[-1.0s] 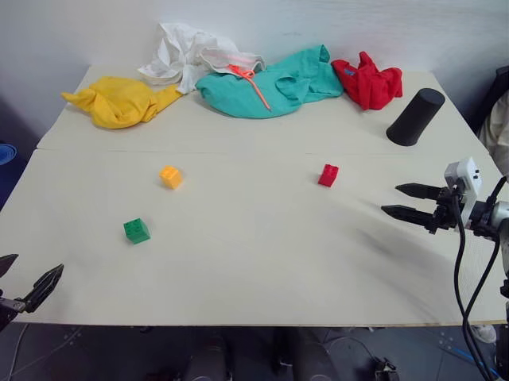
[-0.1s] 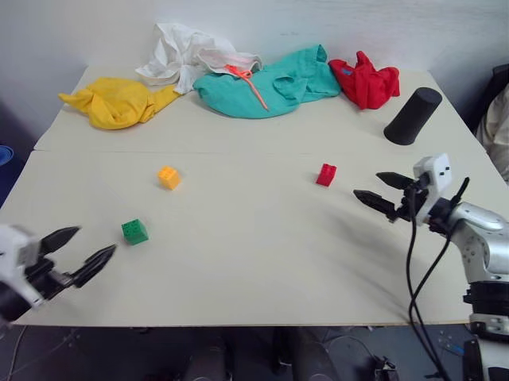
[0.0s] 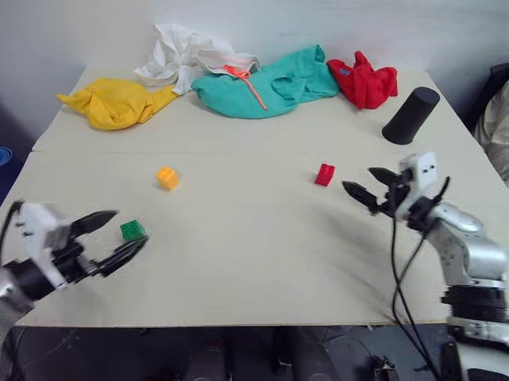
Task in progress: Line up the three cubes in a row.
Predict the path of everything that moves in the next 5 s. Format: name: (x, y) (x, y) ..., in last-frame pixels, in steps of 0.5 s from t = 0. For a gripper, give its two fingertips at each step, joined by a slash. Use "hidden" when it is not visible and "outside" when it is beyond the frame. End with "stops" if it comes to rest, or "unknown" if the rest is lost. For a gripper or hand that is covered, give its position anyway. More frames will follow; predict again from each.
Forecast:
red cube: (324, 175) (323, 175) (319, 174) (315, 178) (305, 210) (296, 249) stops
green cube: (134, 233) (131, 233) (129, 235) (128, 236) hidden hidden hidden (132, 233) (134, 233) (131, 233) (165, 236)
left gripper: (118, 212)/(148, 237) (201, 183)/(216, 225) (204, 183)/(218, 225) (209, 193)/(221, 238) (223, 219)/(225, 267) (228, 232)/(225, 281) (207, 230)/(211, 273) (130, 228)/(150, 260) (117, 212)/(133, 244) (135, 222)/(145, 245) (169, 225)/(173, 248)
right gripper: (368, 169)/(342, 182) (337, 156)/(310, 160) (328, 166)/(300, 167) (316, 170)/(300, 177) (290, 199)/(285, 213) (276, 239)/(280, 264) (279, 228)/(286, 265) (293, 196)/(302, 237) (296, 199)/(304, 241) (295, 193)/(298, 237) (303, 213)/(309, 258)

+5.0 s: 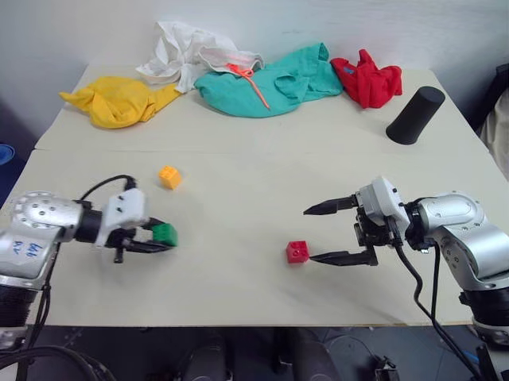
green cube: (165, 236) (225, 255) (233, 256) stops
yellow-orange cube: (169, 177) (172, 176) (175, 175) (177, 175) (177, 175) (177, 175) (176, 175) (173, 197) (171, 240) (169, 255) (166, 257)
left gripper: (169, 225)/(173, 248) (231, 246)/(229, 268) (239, 248)/(238, 268) (239, 237)/(239, 276) (165, 225)/(176, 258) (150, 191)/(171, 211) (165, 172)/(185, 185) (175, 190)/(187, 202) (184, 234)/(184, 252) (184, 247)/(182, 269) (183, 246)/(179, 275)
right gripper: (303, 213)/(309, 258) (313, 234)/(322, 281) (310, 231)/(317, 277) (307, 226)/(312, 272) (305, 220)/(311, 264) (310, 205)/(312, 247) (313, 196)/(311, 237) (314, 199)/(312, 240) (313, 209)/(314, 251) stops

